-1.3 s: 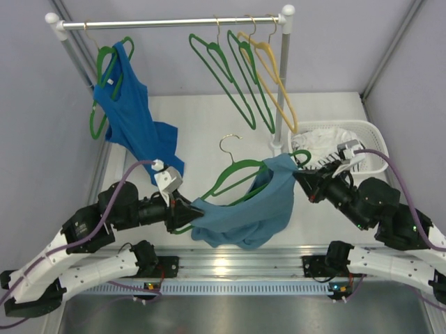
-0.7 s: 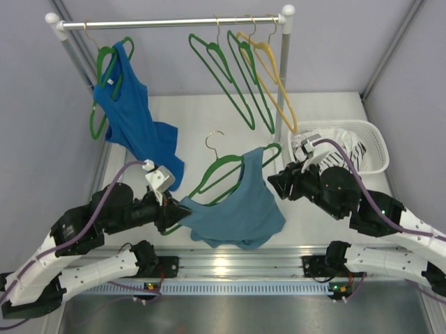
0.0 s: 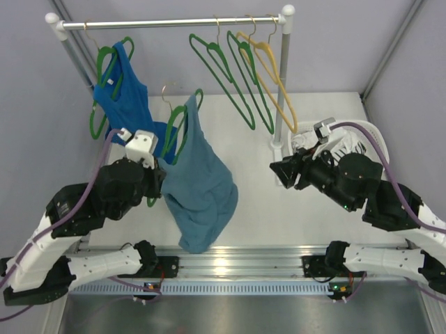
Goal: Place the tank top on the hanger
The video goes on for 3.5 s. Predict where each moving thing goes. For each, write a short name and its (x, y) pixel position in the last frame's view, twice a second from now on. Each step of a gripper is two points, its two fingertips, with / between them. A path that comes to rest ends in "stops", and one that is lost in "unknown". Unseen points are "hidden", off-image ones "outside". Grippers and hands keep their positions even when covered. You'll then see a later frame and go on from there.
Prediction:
grey-blue tank top: (199, 182) (188, 169) (183, 144) (175, 131) (171, 128) stops
green hanger with gold hook: (176, 138) (169, 119) (161, 93) (149, 79) (147, 77) (147, 80) stops
robot's left gripper: (163, 172)/(165, 172) (162, 144)/(164, 144) (153, 119)/(154, 119) (138, 102)/(139, 102) (144, 104)/(145, 104) (140, 106)/(144, 106) (130, 102)/(145, 101) (164, 134)/(175, 135)
robot's right gripper: (271, 163)/(282, 158) (271, 163)/(282, 158) (273, 161)/(284, 156) (267, 160)/(279, 154) (266, 162)/(278, 156) (263, 164)/(277, 157) (259, 169)/(278, 160) (261, 181)/(280, 172)

